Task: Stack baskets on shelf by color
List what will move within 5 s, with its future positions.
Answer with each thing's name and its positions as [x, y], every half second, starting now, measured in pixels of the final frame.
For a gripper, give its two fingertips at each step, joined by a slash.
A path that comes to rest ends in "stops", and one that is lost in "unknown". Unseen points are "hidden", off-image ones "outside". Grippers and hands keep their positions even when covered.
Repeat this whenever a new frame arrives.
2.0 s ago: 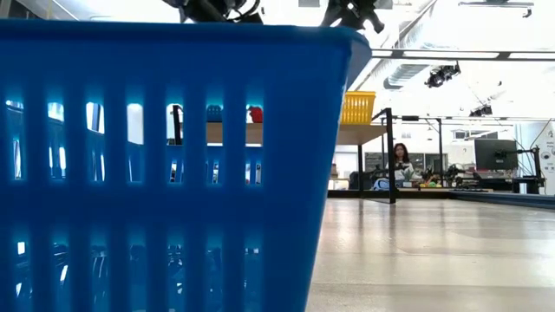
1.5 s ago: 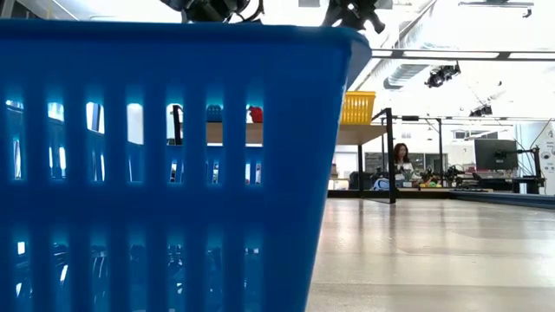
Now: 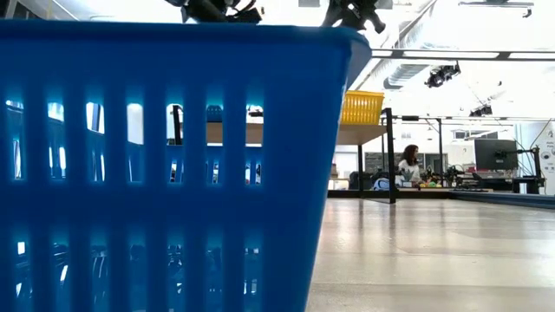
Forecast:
robot's left gripper: [265, 63]/[265, 63] [265, 65]/[265, 65] [263, 67]/[263, 67] [260, 70]/[260, 70] [262, 80]/[264, 77] [253, 88]/[257, 84] [262, 77]/[265, 73] [283, 58]/[285, 53] [277, 73]/[278, 68] [274, 91]/[276, 89] [264, 77]/[266, 75]

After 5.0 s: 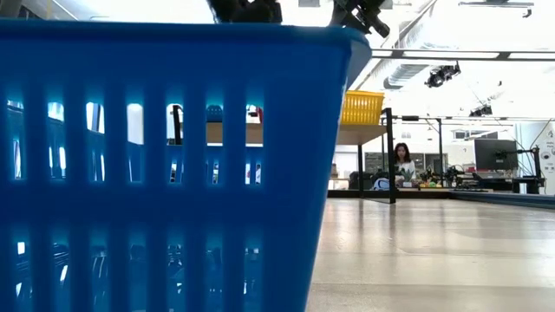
yellow plastic basket: hidden hidden hidden hidden hidden hidden hidden hidden hidden [13, 130] [96, 99]
robot's left gripper: [264, 77]/[266, 75] [215, 44]/[215, 38] [132, 27]/[134, 16] outside outside outside outside outside outside outside [82, 75]/[82, 74]
robot's right gripper: [323, 41]/[331, 47] [322, 39]/[330, 47] [320, 23]/[329, 34] [324, 7]/[333, 21] [318, 14]/[328, 28] [319, 13]/[328, 28] [320, 7]/[330, 23] [320, 7]/[330, 23] [320, 6]/[330, 22] [322, 1]/[329, 18] outside

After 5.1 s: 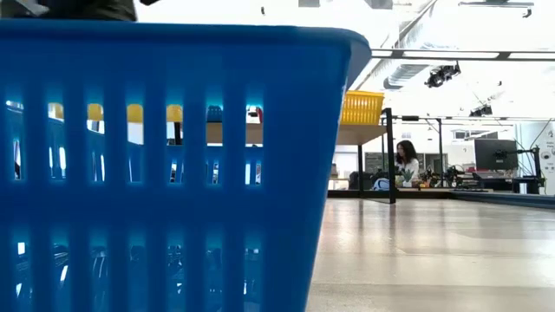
yellow plastic basket: [117, 91] [154, 76] [186, 65] [210, 54] [235, 50] [245, 55] [262, 88] [295, 62] [318, 22] [332, 38] [345, 54]
robot's left gripper: [108, 75]/[108, 75] [181, 68]/[182, 68] [192, 69]/[192, 69] [192, 64]/[192, 64] [216, 46]/[216, 46] [217, 38]/[218, 37] [213, 41]/[224, 30] [216, 45]/[224, 33] outside outside [238, 9]/outside
robot's right gripper: outside outside outside outside/[227, 11] [240, 22]/[240, 36] [251, 43]/[251, 44] [261, 55]/[261, 55] [293, 36]/[293, 36] [318, 13]/[318, 14] [342, 12]/[342, 12] [357, 47]/[357, 47]

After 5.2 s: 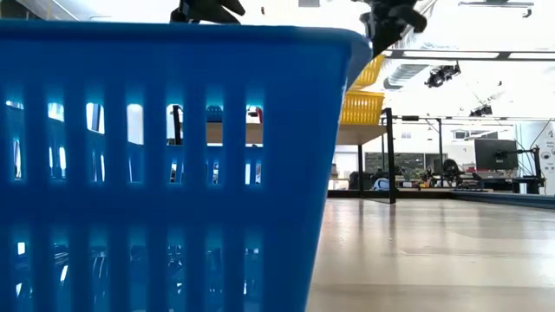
yellow plastic basket: [350, 61] [351, 81] [351, 94] [352, 97] [352, 101] stops
robot's left gripper: [239, 14]/[243, 4] [239, 21]/[243, 12] [239, 22]/[243, 13] [239, 21]/[243, 12] [239, 21]/[243, 13] [240, 5]/outside outside outside outside outside [130, 42]/[86, 41]
robot's right gripper: [361, 65]/[361, 65] [360, 81]/[360, 81] [359, 92]/[359, 92] [360, 91]/[360, 91] [359, 84]/[358, 84] [352, 57]/[354, 61] [338, 30]/[343, 39] [333, 19]/[338, 28] [337, 22]/[343, 31] [339, 24]/[345, 33] [336, 32]/[342, 40]

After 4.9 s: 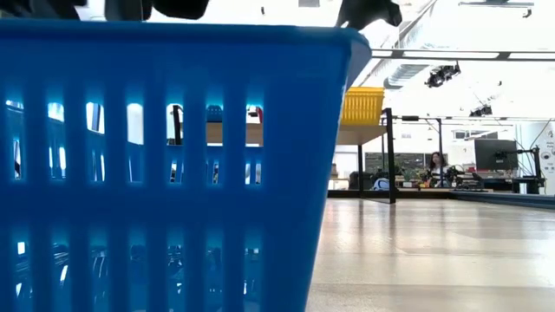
blue plastic basket: [160, 173] [160, 173] [160, 173] [159, 174] [174, 171] [250, 118] [239, 70] [219, 55] [204, 44] [204, 52] [204, 66]
robot's left gripper: [131, 26]/[85, 22] [104, 58]/[59, 63] [135, 76]/[97, 82] [128, 130]/[91, 138] [124, 156]/[116, 158] [165, 122]/[164, 122] [203, 34]/[203, 34] outside [207, 4]/[207, 4] [209, 23]/[209, 23] [213, 37]/[213, 37]
robot's right gripper: [336, 29]/[342, 37] [332, 45]/[338, 52] [332, 44]/[338, 51] [332, 44]/[338, 51] [332, 44]/[338, 51] [332, 44]/[339, 51] [333, 44]/[340, 52] [334, 45]/[340, 52] [333, 51]/[340, 58] [337, 58]/[343, 63] [339, 59]/[345, 64]

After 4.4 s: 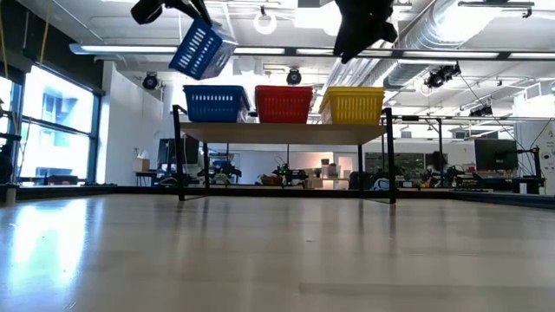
blue plastic basket: [204, 49] [204, 63] [206, 71] [208, 70] [210, 69] [209, 70] [209, 81] stops
robot's left gripper: [209, 17]/[209, 17] [212, 34]/[212, 34] [213, 43]/[215, 41] [215, 42]/[217, 40] [222, 39]/[224, 38] [218, 42]/[220, 41] [217, 44]/[221, 42] [225, 37]/[233, 30] [214, 21]/[221, 16] [184, 15]/[189, 11] [165, 20]/[168, 18]
robot's right gripper: [335, 57]/[342, 62] [339, 59]/[345, 64] [342, 62]/[348, 66] [346, 63]/[352, 68] [354, 67]/[360, 71] [355, 67]/[360, 71] [358, 69]/[363, 72] [358, 69]/[363, 72] [317, 42]/[323, 50] outside outside

